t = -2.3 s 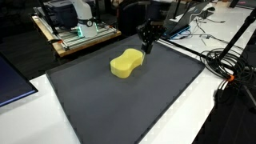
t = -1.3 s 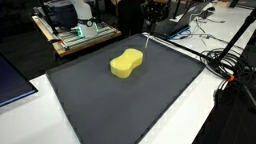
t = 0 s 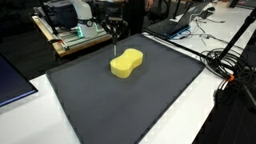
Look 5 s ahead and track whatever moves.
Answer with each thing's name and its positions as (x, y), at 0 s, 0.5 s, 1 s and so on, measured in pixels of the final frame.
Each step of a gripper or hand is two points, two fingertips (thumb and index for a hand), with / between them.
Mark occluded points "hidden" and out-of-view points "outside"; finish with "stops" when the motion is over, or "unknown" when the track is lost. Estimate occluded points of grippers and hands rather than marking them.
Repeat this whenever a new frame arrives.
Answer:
thin wooden stick: (115, 49) (116, 53) (116, 56) (116, 58) (117, 60) (117, 62) (117, 63) stops
gripper: (114, 42)/(116, 42) (113, 45)/(116, 45) (114, 48)/(116, 48) (115, 49)/(117, 50) (116, 52)/(118, 52) (116, 53)/(118, 53) stops

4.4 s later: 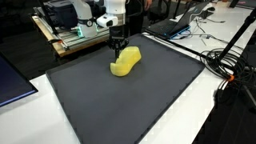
yellow sponge: (126, 62) (126, 62) (126, 62) (125, 61) (124, 60) (121, 58) (119, 60) stops
thin wooden stick: (117, 64) (117, 64) (117, 64) (116, 64) (114, 63) (111, 60) (110, 56) (109, 53) (107, 51) (104, 50) (100, 47)
gripper: (117, 55)/(119, 55) (117, 55)/(118, 55) (116, 55)/(118, 56) (115, 55)/(117, 55) (113, 54)/(115, 54) (110, 52)/(112, 52) (109, 48)/(112, 48) (106, 44)/(108, 44) (103, 44)/(105, 44) (100, 44)/(101, 43) (93, 42)/(95, 41)

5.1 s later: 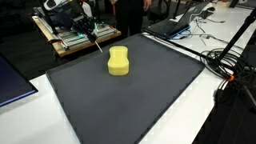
thin wooden stick: (98, 46) (99, 38) (102, 27) (110, 19) (117, 11) (122, 13) (127, 11) (132, 15) (134, 23) (137, 31) (138, 40)
human hand on the left: (115, 2)/(113, 4) (115, 1)/(113, 4) (115, 1)/(113, 4) (115, 1)/(113, 4) (115, 2)/(113, 4) (117, 2)/(114, 5) (117, 2)/(114, 5) (118, 2)/(115, 5) (120, 3)/(117, 5) (122, 3)/(119, 6) (124, 3)/(121, 5)
gripper: (92, 40)/(94, 39) (91, 30)/(93, 29) (97, 19)/(99, 18) (104, 7)/(107, 6) (116, 1)/(118, 1) (122, 3)/(124, 3) (126, 1)/(127, 2) (135, 4)/(137, 5) (137, 16)/(138, 17) (142, 24)/(142, 24) (143, 34)/(144, 34)

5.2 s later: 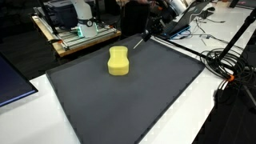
thin wooden stick: (139, 43) (139, 44) (136, 52) (133, 60) (131, 69) (126, 77) (114, 77) (106, 72) (102, 67) (98, 64) (99, 57)
human hand on the left: (124, 2)/(122, 5) (123, 1)/(121, 4) (122, 3)/(119, 6) outside outside outside outside (118, 3)/(115, 6) stops
human hand on the right: (152, 5)/(151, 8) (151, 6)/(151, 10) outside outside outside outside (148, 8)/(147, 11) stops
gripper: (144, 37)/(145, 38) (145, 39)/(146, 40) (141, 47)/(142, 47) (140, 54)/(142, 55) (134, 65)/(137, 66) (125, 72)/(128, 73) (111, 73)/(113, 73) (101, 69)/(104, 69) (97, 64)/(99, 65) (92, 61)/(94, 61) (91, 53)/(93, 53)

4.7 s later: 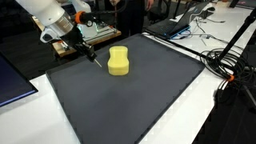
thin wooden stick: (97, 62) (100, 54) (102, 46) (110, 38) (119, 33) (122, 33) (125, 33) (130, 30) (134, 30) (136, 35) (136, 41)
human hand on the right: (147, 7)/(146, 10) (146, 7)/(146, 10) (146, 7)/(146, 10) (146, 7)/(146, 10) (147, 6)/(147, 9) (147, 5)/(147, 8) (147, 5)/(147, 8) (148, 4)/(148, 7) (149, 2)/(150, 4) outside outside
gripper: (91, 58)/(93, 59) (91, 50)/(93, 50) (94, 41)/(96, 41) (104, 31)/(106, 30) (119, 23)/(121, 22) (119, 23)/(121, 22) (123, 26)/(125, 25) (131, 21)/(133, 21) (137, 21)/(139, 22) (141, 27)/(142, 28) (140, 34)/(141, 35)

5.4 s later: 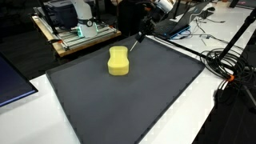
thin wooden stick: (134, 45) (130, 49) (128, 51) (127, 53) (126, 55) (125, 57) (124, 58) stops
human hand on the right: outside outside outside (129, 1)/(129, 4) (124, 2)/(126, 6) (121, 3)/(122, 7) (120, 3)/(121, 8) stops
gripper: (138, 39)/(140, 40) (134, 44)/(136, 44) (132, 46)/(133, 47) (130, 49)/(131, 50) (129, 52)/(130, 52) (127, 53)/(129, 53) (126, 54)/(128, 54) stops

